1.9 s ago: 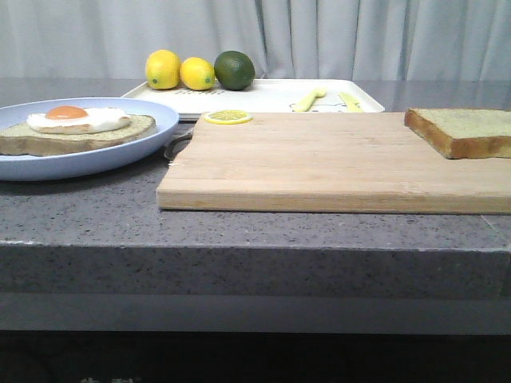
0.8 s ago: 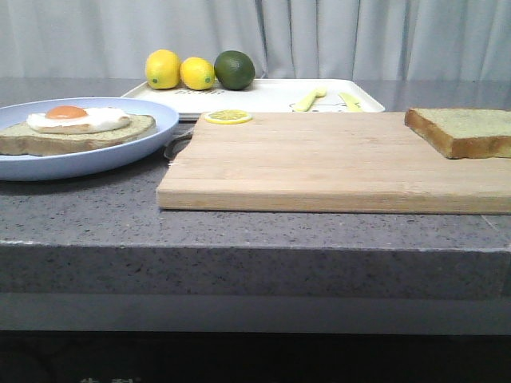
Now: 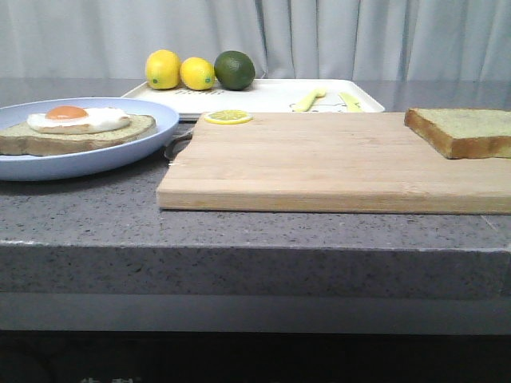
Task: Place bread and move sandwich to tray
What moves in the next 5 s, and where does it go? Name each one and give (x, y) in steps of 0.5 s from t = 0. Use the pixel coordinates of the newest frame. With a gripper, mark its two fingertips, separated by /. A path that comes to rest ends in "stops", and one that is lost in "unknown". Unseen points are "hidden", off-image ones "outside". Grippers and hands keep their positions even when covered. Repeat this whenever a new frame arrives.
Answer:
bread slice with golden crust: (468, 132) (468, 132) (468, 132) (468, 132) (468, 132) (468, 132) (468, 132) (462, 131) (467, 108) (345, 36) (174, 29)

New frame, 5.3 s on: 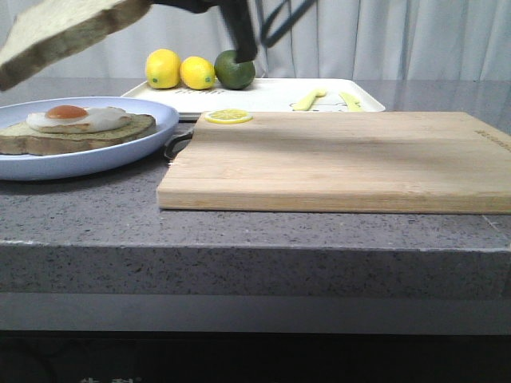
bread slice with golden crust: (70, 36) (54, 74) (63, 92) (71, 99) stops
right gripper: (126, 0)/(144, 2) (87, 32)/(107, 50) (114, 34)/(124, 49) (149, 18)/(149, 22) outside outside outside outside outside outside outside

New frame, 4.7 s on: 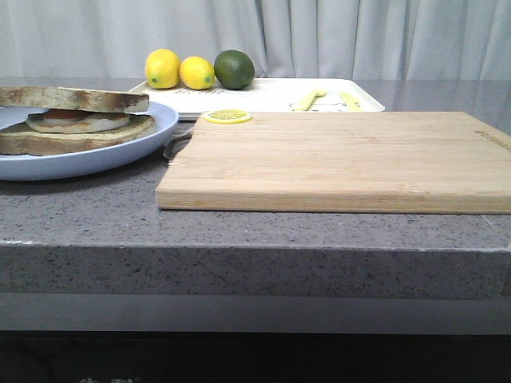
bread slice with golden crust: (73, 99) (74, 98) (100, 88) (141, 71) (182, 54) (201, 62) (203, 68) stops
light blue plate: (72, 139) (74, 138) (99, 125) (139, 105) (179, 84) (194, 88) (196, 93) stops
bread slice with fried egg: (75, 132) (77, 131) (103, 119) (145, 100) (186, 80) (200, 83) (201, 88) stops
left gripper: outside outside outside outside (129, 78)/(117, 85) (137, 73)/(127, 85) (137, 39)/(107, 59) outside outside outside outside

